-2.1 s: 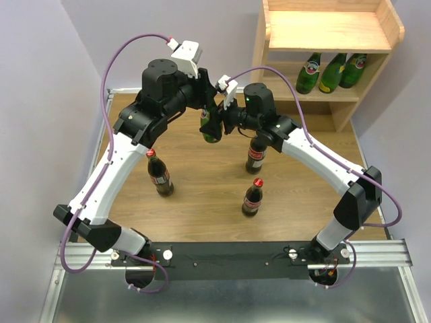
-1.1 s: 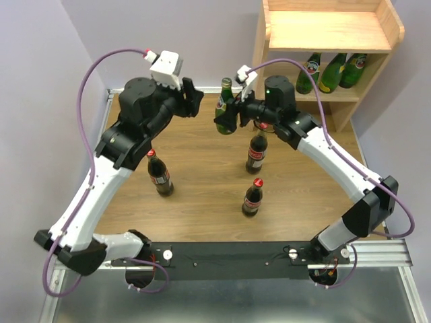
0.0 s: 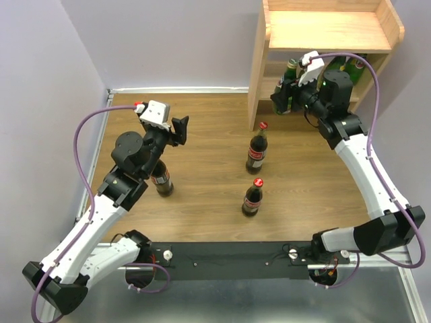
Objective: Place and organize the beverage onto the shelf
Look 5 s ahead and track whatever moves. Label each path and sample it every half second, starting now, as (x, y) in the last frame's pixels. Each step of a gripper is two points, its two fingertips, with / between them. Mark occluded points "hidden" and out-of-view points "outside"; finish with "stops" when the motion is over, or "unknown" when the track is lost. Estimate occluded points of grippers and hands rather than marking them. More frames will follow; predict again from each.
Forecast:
green glass bottle with yellow label: (285, 88) (285, 88) (281, 87) (280, 86) (280, 83) (280, 79) (280, 79) (279, 77) stops
robot's right gripper: (272, 95)/(289, 88) (273, 93)/(291, 87) (270, 93)/(287, 88) (268, 92)/(286, 87) (269, 88)/(286, 83) (269, 82)/(287, 78) (269, 84)/(286, 80) (270, 81)/(287, 78) (270, 79)/(287, 76) stops

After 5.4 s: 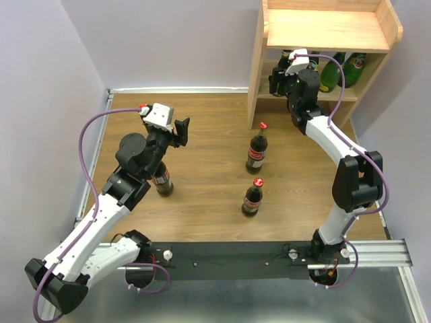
robot's left gripper: (170, 111)/(189, 118) (171, 111)/(190, 118) (171, 111)/(190, 118) (171, 111)/(190, 118) (171, 111)/(190, 118) (170, 112)/(189, 118) (170, 112)/(189, 118) (174, 112)/(193, 119) (207, 108)/(221, 121) (239, 119)/(251, 130) (259, 122)/(272, 133)
robot's right gripper: (271, 76)/(289, 73) (272, 75)/(290, 73) (272, 73)/(290, 71) (272, 72)/(292, 70) (272, 71)/(293, 69) (274, 71)/(296, 69) (277, 73)/(300, 71) (284, 76)/(308, 73) (282, 125)/(304, 110) (293, 147)/(312, 135) (289, 152)/(307, 139)

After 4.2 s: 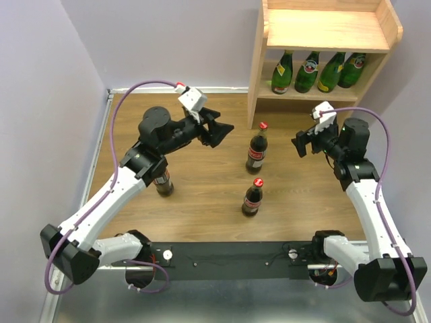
cola bottle with red cap: (257, 151) (257, 151) (257, 151) (257, 151) (257, 151) (257, 149) (263, 140) (265, 140) (268, 137) stops
robot's left gripper: (222, 114)/(234, 126) (249, 119)/(261, 131) (261, 121)/(274, 131) (261, 126)/(271, 134) (261, 128)/(268, 133) (263, 128)/(269, 133) (271, 112)/(278, 117) (274, 110)/(280, 115) (276, 107)/(282, 112) stops
robot's right gripper: (292, 139)/(313, 126) (290, 151)/(309, 138) (289, 152)/(307, 139) (288, 153)/(306, 139) (288, 153)/(305, 140) (285, 156)/(301, 142) (279, 170)/(288, 150) (273, 160)/(282, 140) (260, 157)/(269, 135) (253, 150)/(264, 129) (254, 144)/(263, 129)

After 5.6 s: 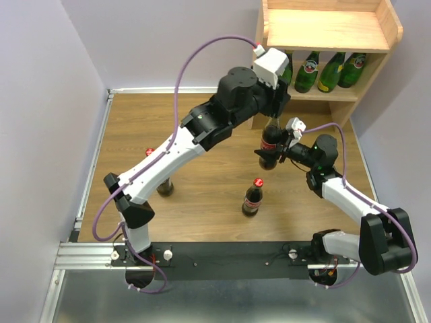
cola bottle with red cap: (271, 143) (274, 140) (277, 136) (277, 138) (274, 147) (273, 151) (273, 154) stops
robot's left gripper: (276, 88)/(289, 96) (266, 75)/(283, 84) (244, 88)/(261, 98) (243, 102)/(259, 112) (248, 108)/(263, 117) (252, 111)/(266, 121) (258, 111)/(271, 122) (270, 118)/(278, 132) (275, 131)/(281, 143) (280, 132)/(284, 139) (281, 131)/(285, 139)
robot's right gripper: (255, 149)/(263, 135) (257, 146)/(265, 133) (260, 139)/(270, 127) (261, 143)/(270, 131) (259, 151)/(268, 140) (259, 156)/(268, 145) stops

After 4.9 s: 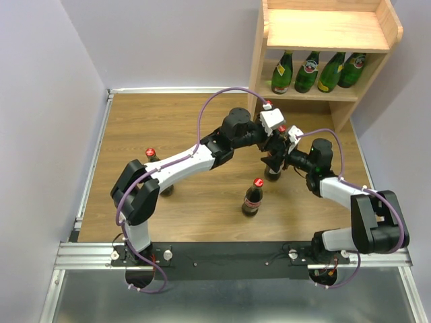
cola bottle with red cap: (275, 155) (275, 156) (277, 157) (277, 158) (277, 159) (277, 159) (277, 159) (277, 154) (277, 145) (277, 136) (274, 128)
robot's left gripper: (280, 131)/(285, 140) (282, 131)/(286, 139) (284, 133)/(288, 142) (287, 136)/(291, 147) (289, 137)/(293, 149) (292, 138)/(295, 146) (293, 137)/(296, 144) (286, 135)/(290, 141) (285, 124)/(290, 130) (288, 105)/(293, 111) (288, 92)/(295, 98)
robot's right gripper: (261, 158)/(269, 146) (261, 158)/(269, 147) (261, 157)/(271, 141) (263, 159)/(274, 140) (265, 162)/(275, 143) (269, 162)/(281, 143) (271, 160)/(283, 143) (267, 164)/(276, 145) (266, 161)/(273, 141) (264, 152)/(269, 131) (260, 145)/(264, 123)

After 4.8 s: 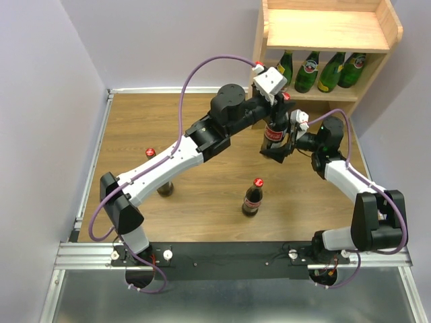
cola bottle with red cap: (275, 129) (273, 126) (271, 123) (270, 122) (271, 122) (274, 125) (275, 122) (278, 112) (278, 109) stops
robot's left gripper: (289, 95)/(295, 101) (288, 92)/(294, 98) (285, 88)/(291, 94) (278, 85)/(285, 91) (275, 72)/(285, 80) (275, 70)/(285, 78) (258, 83)/(267, 92) (238, 112)/(249, 121) (242, 122)/(251, 131) (248, 127)/(257, 138) (246, 120)/(256, 132)
robot's right gripper: (260, 150)/(265, 128) (255, 141)/(259, 120) (253, 137)/(257, 120) (254, 136)/(257, 118) (255, 138)/(258, 121) (255, 138)/(258, 123) (255, 136)/(259, 121) (257, 124)/(263, 110) (260, 116)/(268, 104) (260, 117)/(269, 106) (263, 116)/(272, 105)

